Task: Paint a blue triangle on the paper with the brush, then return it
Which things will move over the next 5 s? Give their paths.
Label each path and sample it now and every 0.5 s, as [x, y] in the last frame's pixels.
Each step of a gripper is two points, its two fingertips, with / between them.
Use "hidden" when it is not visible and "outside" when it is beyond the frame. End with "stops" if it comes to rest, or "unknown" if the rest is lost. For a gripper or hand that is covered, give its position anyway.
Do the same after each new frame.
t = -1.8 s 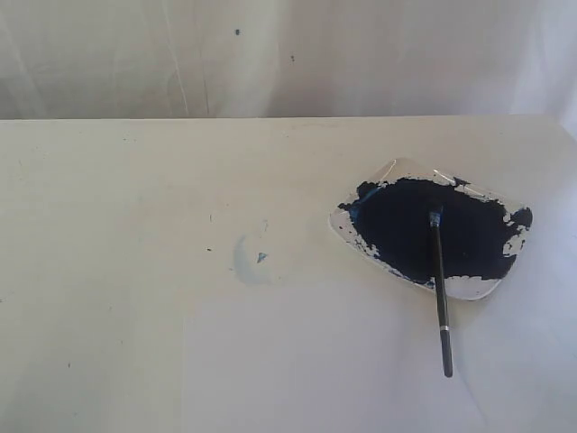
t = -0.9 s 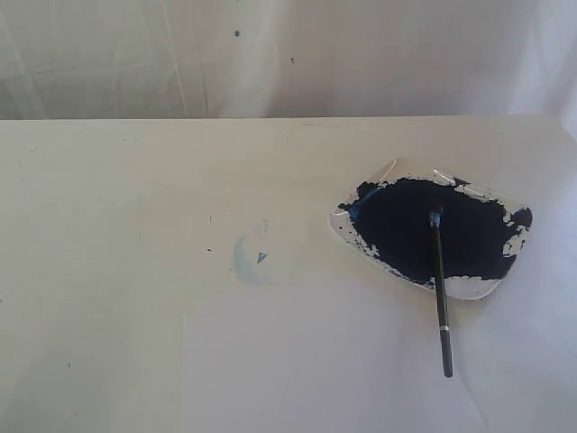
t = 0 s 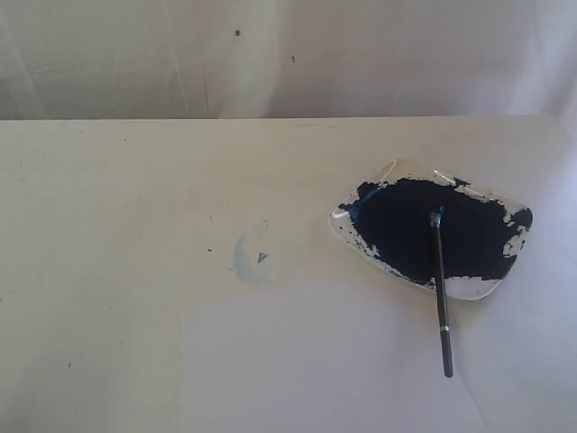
black paintbrush: [441, 289] [441, 289] [441, 289] [441, 289] [441, 289] [452, 289] [480, 288] [502, 281] [513, 268] stops
robot's right gripper: outside outside [437, 217]/[437, 217] [366, 307]/[366, 307] [410, 320]/[410, 320] [437, 336]/[437, 336] [489, 331]/[489, 331] [538, 323]/[538, 323] [558, 300]/[558, 300] [556, 262]/[556, 262] [549, 284]/[549, 284]

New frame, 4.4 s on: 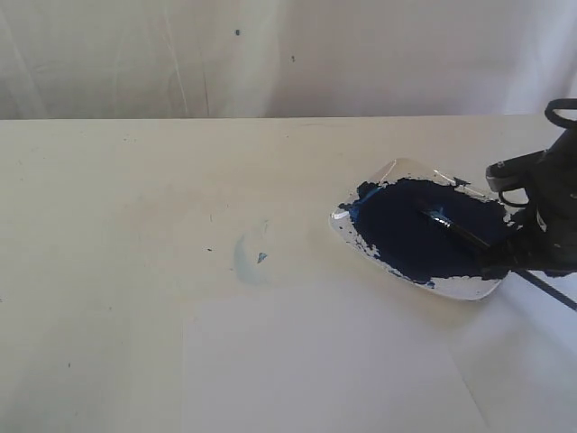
robot's right gripper: [557, 272]/[557, 272] [561, 269]/[561, 269] [558, 267]/[558, 267] [559, 248]/[569, 262] [544, 281]/[546, 298] [563, 264]/[563, 296] [545, 273]/[546, 307] [546, 268]/[545, 300] [546, 271]/[546, 297] [542, 261]/[541, 288] [542, 261]/[541, 288]

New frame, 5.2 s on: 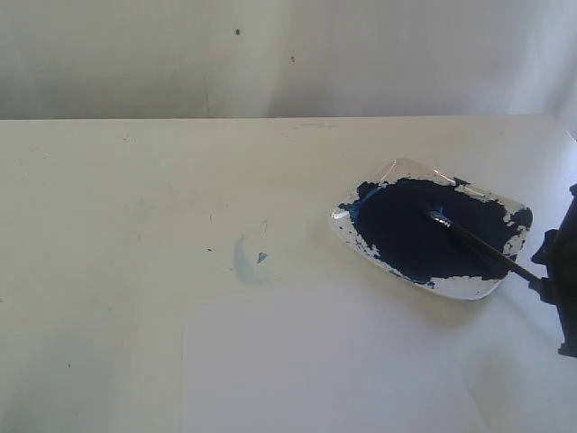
robot's right gripper: [541, 262]/[539, 289] [546, 274]/[538, 298] outside/[572, 289] outside [575, 280]/[565, 296] [562, 265]/[551, 280] [560, 279]/[548, 294] [557, 288]/[545, 302] stops

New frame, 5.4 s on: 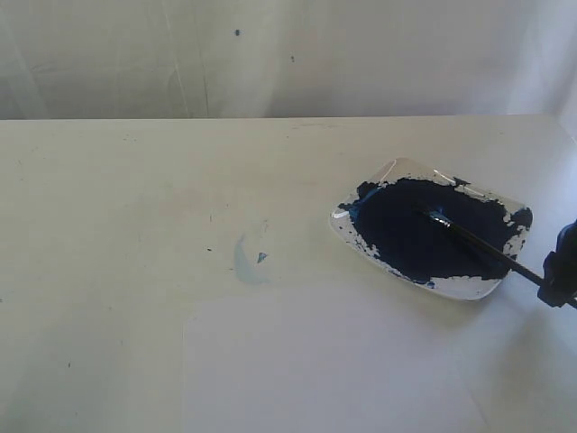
black paintbrush: [515, 267] [507, 264] [505, 263] [505, 263] [505, 263] [505, 263] [503, 251] [513, 162] [507, 67] [472, 67] [460, 93]
robot's right gripper: [558, 288]/[547, 303] [555, 292]/[550, 298] [555, 292]/[550, 298] [555, 292]/[550, 298] [555, 292]/[550, 298] [555, 292]/[550, 298] [556, 276]/[552, 283] outside outside [491, 12]/[499, 14] [460, 48]/[467, 47]

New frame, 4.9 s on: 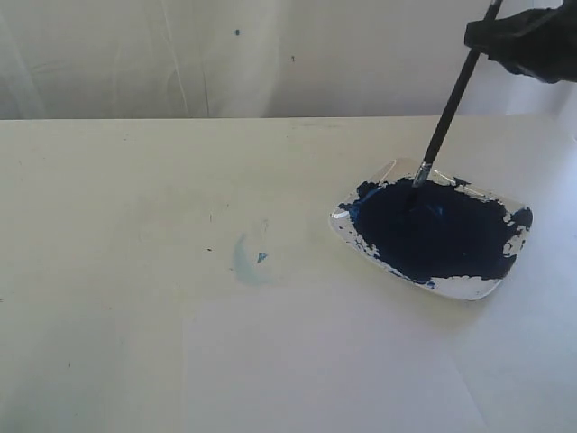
black paintbrush: [461, 85] [459, 126] [467, 82] [492, 98] [491, 104] [491, 103] stops
robot's left gripper: outside outside outside outside outside outside outside [44, 264]/[48, 266] [207, 375]/[208, 378] [209, 389]/[211, 391] [207, 385]/[208, 387]
robot's right gripper: [466, 34]/[474, 33] [455, 89]/[463, 88] [469, 28]/[477, 25] [490, 53]/[499, 50] [488, 58]/[498, 56] [488, 58]/[498, 56] [490, 51]/[500, 49] stops

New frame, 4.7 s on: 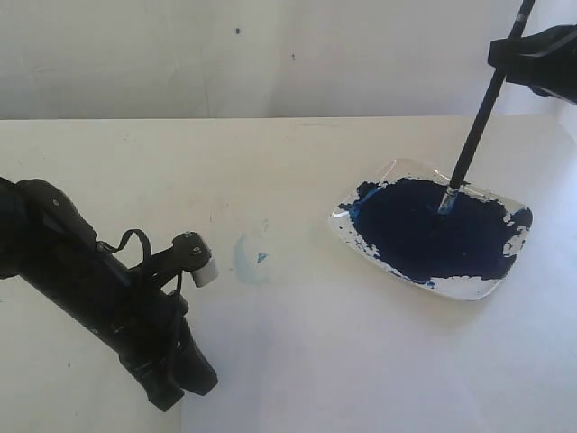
black paintbrush: [489, 101] [487, 101] [487, 101] [483, 101] [459, 105] [416, 119] [373, 132] [344, 154] [325, 182] [312, 206] [320, 210]
robot's right gripper: [492, 49]/[501, 49] [491, 49]/[500, 48] [491, 49]/[500, 48] [491, 49]/[500, 48] [467, 44]/[475, 43] [466, 39]/[476, 38] [376, 80]/[385, 80] [315, 129]/[324, 128] [307, 155]/[316, 154] [309, 161]/[318, 160] [317, 164]/[326, 163]

